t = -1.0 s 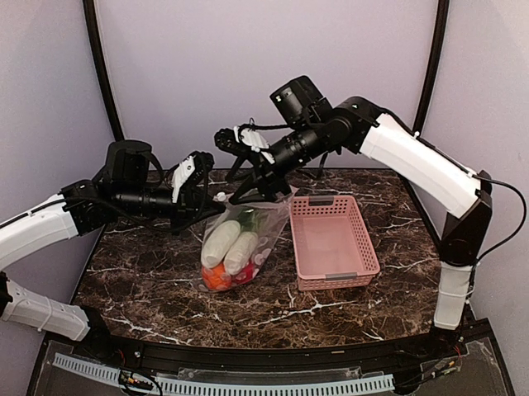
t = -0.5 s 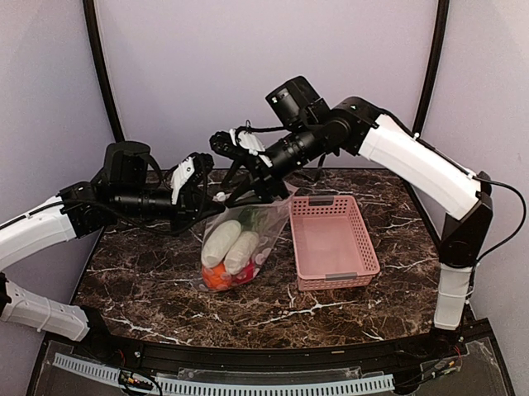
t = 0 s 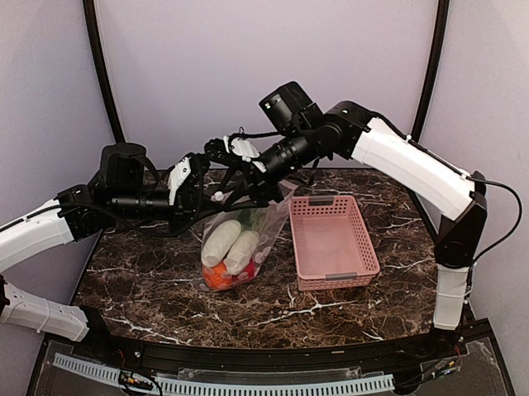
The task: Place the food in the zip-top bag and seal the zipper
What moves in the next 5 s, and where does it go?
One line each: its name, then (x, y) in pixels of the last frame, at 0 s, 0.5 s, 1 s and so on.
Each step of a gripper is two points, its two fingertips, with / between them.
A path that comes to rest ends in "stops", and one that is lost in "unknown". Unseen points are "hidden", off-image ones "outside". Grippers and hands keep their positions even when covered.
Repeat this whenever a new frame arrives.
robot's left gripper: (222, 208)/(223, 208) (222, 209)/(222, 209) (222, 207)/(222, 210) (222, 204)/(223, 206) (216, 204)/(217, 205) (212, 204)/(212, 205) (207, 200)/(208, 201) stops
robot's right gripper: (223, 210)/(219, 193) (219, 204)/(218, 198) (219, 201)/(218, 198) (219, 201)/(219, 198) (220, 200)/(220, 196) (237, 197)/(237, 194) (257, 194)/(257, 191) (277, 189)/(277, 187) (292, 193)/(292, 191) (301, 195)/(301, 193) (302, 195)/(303, 193)

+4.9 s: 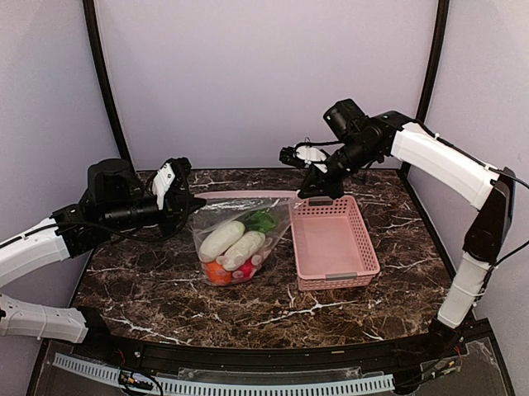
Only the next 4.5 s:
clear zip-top bag of food: (241, 233) (241, 234) (243, 237) (244, 239) (248, 250) (257, 270) (260, 275) (259, 276) stops
robot's left gripper: (203, 200)/(204, 201) (203, 200)/(204, 201) (205, 206)/(205, 207) (205, 218)/(205, 219) (209, 220)/(209, 221) (221, 260)/(221, 263) (229, 282)/(229, 285) (224, 248)/(227, 271) (178, 188)/(202, 226) unknown
robot's right gripper: (302, 195)/(302, 193) (304, 195)/(304, 192) (310, 183)/(312, 168) (340, 179)/(347, 169) (359, 192)/(370, 185) (355, 186)/(366, 179) (355, 188)/(365, 180) (356, 187)/(365, 179) (371, 156)/(391, 149) unknown

